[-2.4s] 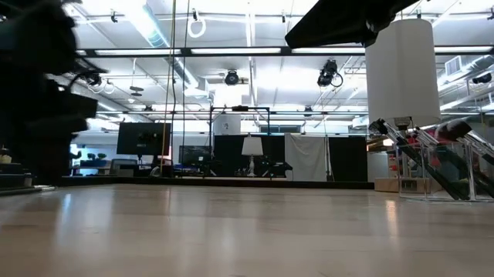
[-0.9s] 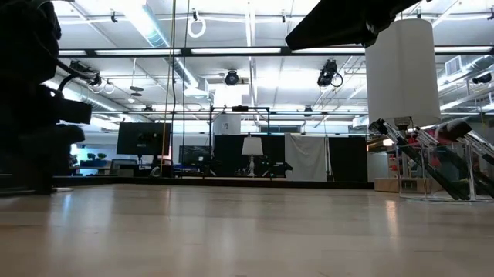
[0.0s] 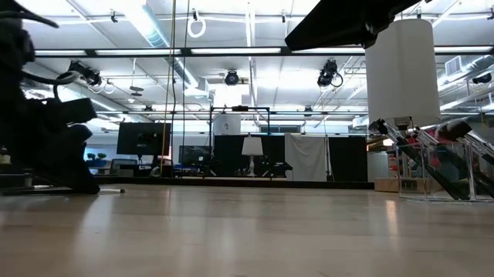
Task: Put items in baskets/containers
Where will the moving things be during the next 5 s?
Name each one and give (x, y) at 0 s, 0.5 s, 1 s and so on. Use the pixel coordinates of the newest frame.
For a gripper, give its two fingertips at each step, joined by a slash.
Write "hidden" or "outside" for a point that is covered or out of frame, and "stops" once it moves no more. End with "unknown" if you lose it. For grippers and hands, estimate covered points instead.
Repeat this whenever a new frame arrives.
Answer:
black and silver pen: (63, 192) (63, 192) (64, 192) (61, 194) (105, 125) (165, 43) (181, 25) (182, 22) (184, 18) (294, 35) (405, 52)
robot's left gripper: (91, 192)/(98, 193) (88, 194)/(90, 192) (86, 195)/(86, 195) (86, 193)/(86, 193) (143, 122)/(142, 121) (218, 4)/(217, 2) outside outside outside (234, 19)/(230, 6) (234, 52)/(227, 32)
robot's right gripper: (287, 44)/(289, 47) (286, 45)/(289, 48) (286, 44)/(288, 47) (286, 44)/(288, 47) (277, 52)/(279, 56) (271, 12)/(273, 27) outside outside outside outside (415, 2)/(415, 2)

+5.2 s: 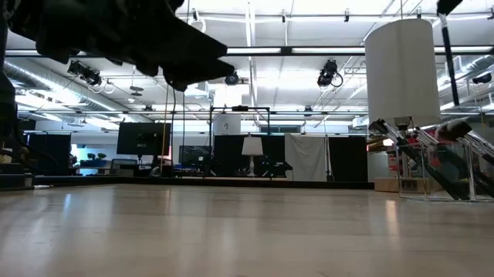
black and silver pen: (449, 58) (474, 81) (490, 99) (492, 106) hidden (488, 146) stops
robot's left gripper: (235, 67)/(228, 49) (238, 75)/(232, 58) (239, 75)/(234, 58) (239, 75)/(234, 58) (239, 75)/(234, 58) (235, 83)/(233, 63) (74, 150)/(78, 155) (41, 172)/(41, 173) (32, 168)/(32, 168) (56, 174)/(56, 174) (42, 184)/(42, 184)
robot's right gripper: (443, 12)/(443, 12) (476, 60)/(476, 60) (463, 65)/(463, 65) (483, 90)/(484, 90) (488, 106)/(491, 107) (379, 46)/(383, 56) (294, 32)/(294, 43) (291, 58)/(291, 69) (292, 56)/(292, 66) (299, 53)/(297, 64) (303, 49)/(299, 61)

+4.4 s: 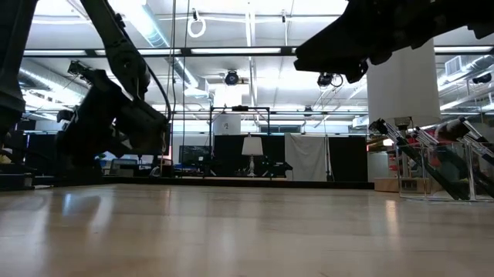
thin black and silver brush: (27, 187) (24, 188) (23, 190) (33, 191) (43, 192) (46, 192) (57, 193) (62, 185) (79, 188) (81, 192) (83, 194)
robot's left gripper: (58, 173)/(58, 173) (41, 182)/(41, 182) (40, 188)/(40, 188) (68, 170)/(68, 170) (67, 169)/(79, 171) (78, 194)/(85, 196) (81, 196)/(82, 196) (94, 178)/(94, 177) (113, 178)/(113, 178) (115, 182)/(116, 182) (115, 181)/(116, 180)
robot's right gripper: (297, 55)/(295, 66) (303, 49)/(299, 61) (303, 49)/(299, 61) (304, 52)/(300, 63) (302, 48)/(299, 60) (301, 45)/(298, 58) (300, 41)/(298, 56) (296, 44)/(295, 60) (293, 49)/(293, 63) stops

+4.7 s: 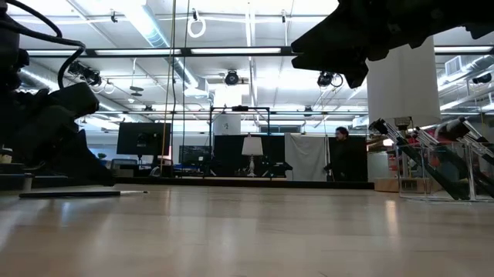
thin black and silver brush: (83, 194) (84, 194) (86, 194) (99, 178) (130, 139) (161, 100) (188, 71) (215, 43) hidden hidden hidden
robot's left gripper: (116, 181)/(117, 180) (116, 177)/(116, 176) (112, 193)/(112, 193) (111, 203)/(111, 204) (120, 190)/(119, 189) (193, 92)/(192, 91) (242, 26)/(242, 24) (242, 29)/(242, 27) (246, 44)/(242, 31) (247, 90)/(241, 72) (246, 98)/(240, 81)
robot's right gripper: (293, 49)/(293, 63) (293, 49)/(293, 63) (293, 49)/(293, 63) (293, 49)/(293, 63) (293, 49)/(293, 63) (273, 78)/(274, 88) (241, 19)/(243, 35) (243, 14)/(246, 23) (288, 30)/(288, 31) (461, 31)/(461, 31) (490, 59)/(491, 59)

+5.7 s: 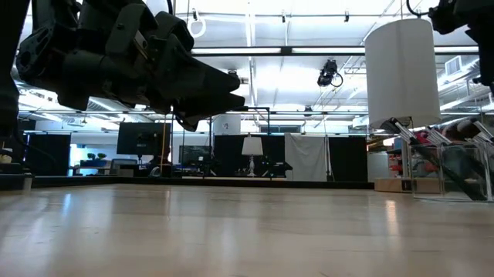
thin black and silver brush: hidden hidden (483, 94) (469, 95) (473, 97) (480, 95) (490, 104) hidden hidden hidden hidden
robot's right gripper: (490, 84)/(490, 84) (477, 70)/(477, 70) (468, 61)/(469, 61) (449, 58)/(449, 58) (463, 61)/(463, 62) (465, 62)/(464, 62) (482, 85)/(481, 85) (492, 83)/(491, 83) (491, 83)/(491, 84) outside outside

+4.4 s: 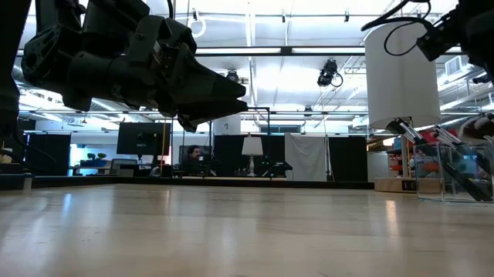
black and silver pen: hidden hidden hidden hidden (492, 140) (492, 142) (489, 148) stops
clear acrylic organizer with brushes: (474, 172) (474, 172) (474, 172) (465, 172) (458, 172) (457, 172) (451, 172) stops
robot's left gripper: (247, 106)/(246, 92) (247, 106)/(246, 92) (248, 105)/(246, 92) (248, 105)/(246, 92) (248, 105)/(246, 92) (248, 106)/(246, 92) (248, 106)/(246, 92) (248, 106)/(246, 92) (248, 105)/(247, 91) (249, 107)/(249, 92) (243, 91)/(240, 75)
robot's right gripper: outside outside outside outside outside outside outside outside (431, 72)/(431, 72) (411, 44)/(411, 44) (410, 66)/(410, 66)

